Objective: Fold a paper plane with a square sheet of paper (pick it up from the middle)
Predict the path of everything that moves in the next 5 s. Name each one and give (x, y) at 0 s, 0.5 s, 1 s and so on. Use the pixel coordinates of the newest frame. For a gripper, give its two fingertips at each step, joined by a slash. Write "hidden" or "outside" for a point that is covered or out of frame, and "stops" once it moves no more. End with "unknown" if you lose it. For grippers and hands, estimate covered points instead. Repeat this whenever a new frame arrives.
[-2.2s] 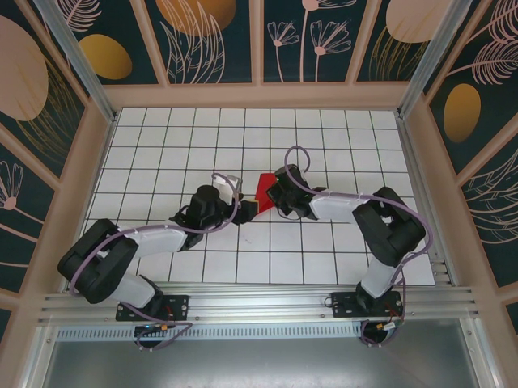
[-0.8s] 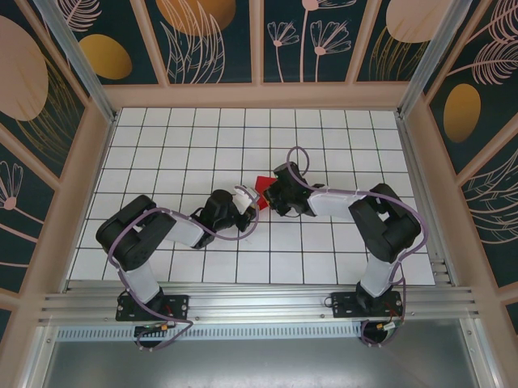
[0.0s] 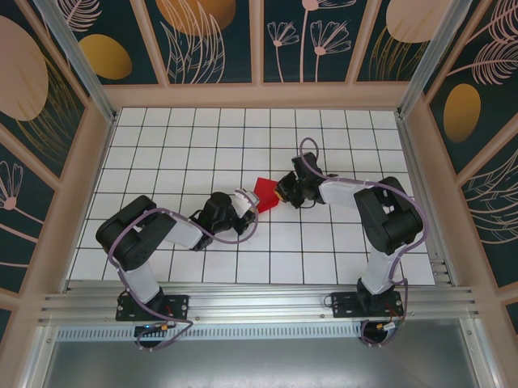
robot's right gripper: (277, 193)/(277, 193) (271, 195)/(271, 195) (273, 188)/(280, 194) (270, 192)/(273, 194) (268, 202)/(271, 205) (266, 202)/(269, 204) (266, 202)/(269, 204) (266, 202)/(269, 204) (266, 201)/(268, 203) (263, 199)/(268, 203) (261, 198)/(268, 203)

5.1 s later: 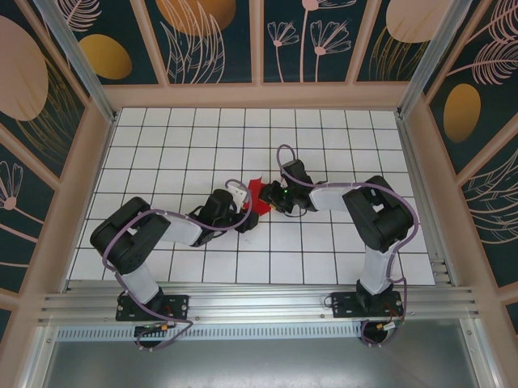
robot's left gripper: (248, 211)/(258, 215) (243, 206)/(255, 211) (248, 209)/(251, 210) (250, 210)/(252, 210) (249, 209)/(251, 209) (249, 212)/(251, 212) (248, 211)/(253, 211) (238, 208)/(246, 207) (241, 205)/(245, 204) (246, 206)/(248, 206) (245, 209)/(248, 209)

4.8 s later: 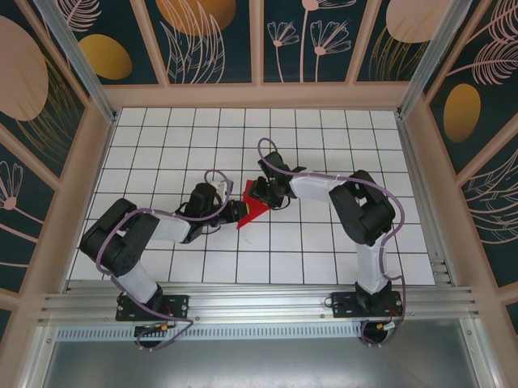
robot's left gripper: (246, 209)/(248, 208) (244, 209)/(246, 209) (244, 211)/(246, 211) (244, 211)/(246, 211) (243, 210)/(246, 209) (243, 197)/(247, 197) (248, 207)/(250, 206) (244, 209)/(246, 209) stops

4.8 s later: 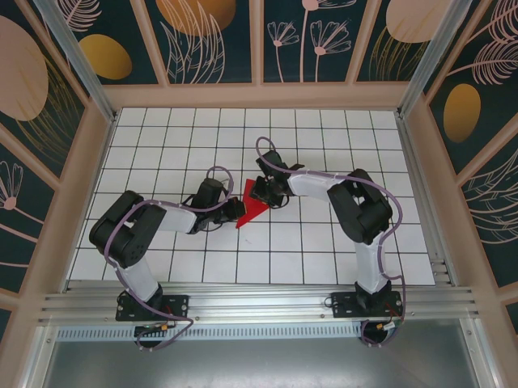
robot's right gripper: (254, 197)/(263, 201) (254, 189)/(257, 190) (251, 203)/(251, 203) (251, 203)/(251, 203) (255, 196)/(255, 197) (262, 184)/(262, 184) (258, 180)/(258, 180) (256, 186)/(256, 186) (261, 180)/(262, 180) (272, 169)/(272, 169) (251, 192)/(251, 192)

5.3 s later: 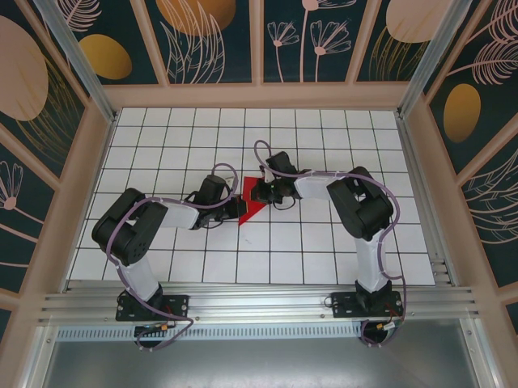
robot's left gripper: (245, 208)/(246, 208) (246, 203)/(249, 202) (247, 211)/(249, 210) (245, 212)/(246, 212) (243, 211)/(246, 211) (242, 217)/(244, 217) (241, 218)/(243, 218) (241, 219)/(243, 219) (240, 221)/(242, 221) (237, 225)/(239, 225) (239, 210)/(241, 210)

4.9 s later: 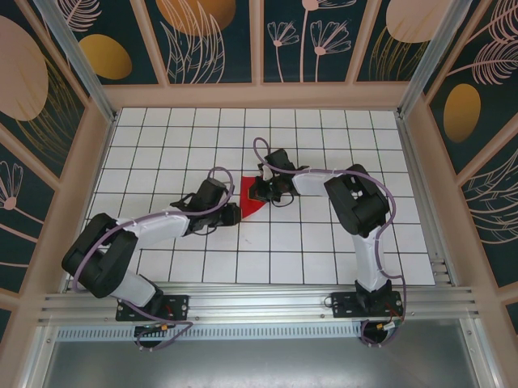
robot's left gripper: (237, 216)/(239, 216) (235, 199)/(240, 199) (246, 206)/(247, 206) (247, 210)/(248, 210) (240, 221)/(241, 221) (236, 225)/(237, 225) (243, 209)/(244, 209) (242, 216)/(243, 216) stops
robot's right gripper: (251, 198)/(251, 198) (251, 198)/(251, 198) (251, 198)/(251, 198) (251, 198)/(251, 198) (251, 198)/(251, 198) (251, 198)/(251, 198) (251, 198)/(251, 198) (251, 197)/(251, 197) (249, 202)/(250, 202) (247, 205)/(247, 205) (244, 210)/(244, 210)

